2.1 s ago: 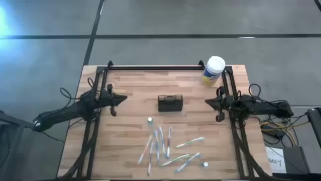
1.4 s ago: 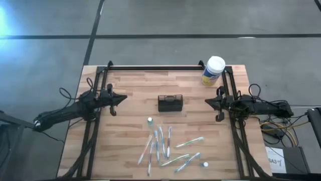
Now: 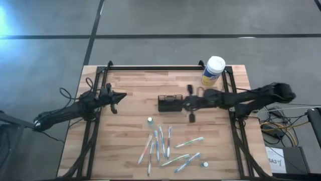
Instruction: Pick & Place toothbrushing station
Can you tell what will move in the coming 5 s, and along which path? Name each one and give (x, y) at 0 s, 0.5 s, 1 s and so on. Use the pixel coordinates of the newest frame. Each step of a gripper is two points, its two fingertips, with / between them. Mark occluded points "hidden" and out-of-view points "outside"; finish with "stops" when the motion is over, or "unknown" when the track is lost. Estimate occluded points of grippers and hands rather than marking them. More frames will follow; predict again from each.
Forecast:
small teal mouthwash bottle with white cap: (150, 121) (150, 121) (150, 121) (150, 121) (150, 120) (150, 120) (159, 108) (174, 98) (171, 99) (168, 101) (170, 102)
robot's right gripper: (173, 105)/(173, 105) (153, 118)/(151, 113) (151, 122)/(148, 116) (150, 123)/(148, 117) (150, 123)/(148, 117) (149, 120)/(148, 118) (158, 109)/(157, 106) (180, 95)/(180, 92) (172, 98)/(172, 96) (166, 101)/(166, 98) (170, 101)/(170, 99)

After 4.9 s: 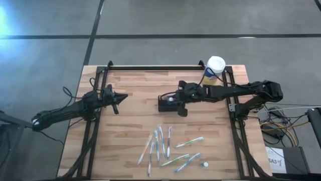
robot's right gripper: (170, 101)/(170, 99) (170, 102)/(170, 99) (169, 103)/(169, 101) (167, 105)/(167, 102) (167, 104)/(167, 101) (166, 106)/(166, 103) (166, 106)/(166, 102) (166, 104)/(166, 99) (174, 99)/(174, 95) (195, 96)/(195, 95) (199, 100)/(199, 100)

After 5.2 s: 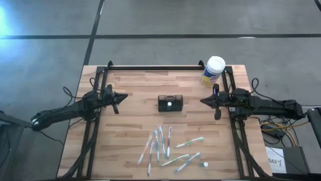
robot's right gripper: (200, 101)/(200, 101) (201, 102)/(201, 102) (201, 110)/(201, 110) (203, 140)/(203, 137) (203, 159)/(203, 151) (204, 169)/(204, 160) (205, 171)/(206, 163) (206, 169)/(207, 161) stops

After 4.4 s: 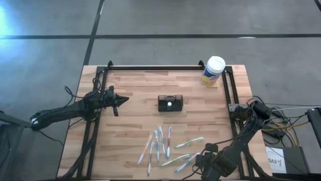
small teal mouthwash bottle with white cap: hidden hidden hidden hidden hidden hidden (182, 108) (173, 99) (171, 100) (168, 101) (167, 103)
robot's right gripper: (205, 167)/(205, 162) (205, 167)/(205, 163) (205, 168)/(206, 162) (206, 169)/(206, 164) (204, 165)/(204, 162) (194, 143)/(194, 140) (187, 108)/(187, 105) (180, 100)/(180, 98) (176, 101)/(175, 99) stops

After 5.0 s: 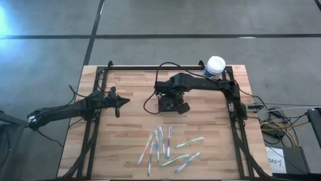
robot's right gripper: (175, 103)/(173, 101) (175, 105)/(173, 103) (174, 105)/(172, 103) (174, 106)/(172, 104) (173, 107)/(171, 104) (172, 105)/(170, 102) (175, 102)/(173, 99) (174, 95)/(173, 92) (194, 92)/(194, 92) (201, 95)/(201, 95) (202, 94)/(202, 94)

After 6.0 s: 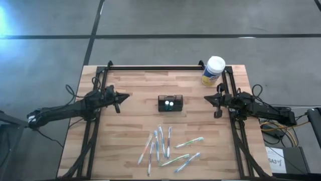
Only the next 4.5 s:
orange and white toothbrush: (145, 149) (145, 149) (145, 149) (145, 149) (145, 149) (144, 149) (141, 143) (144, 130) (156, 107) (164, 94)
robot's left gripper: (130, 96)/(130, 96) (135, 102)/(135, 102) (145, 122)/(146, 123) (145, 135)/(150, 140) (145, 138)/(151, 143) (146, 136)/(151, 142) (148, 138)/(149, 139) (153, 126)/(153, 126) (163, 97)/(163, 98) (162, 82)/(162, 83)

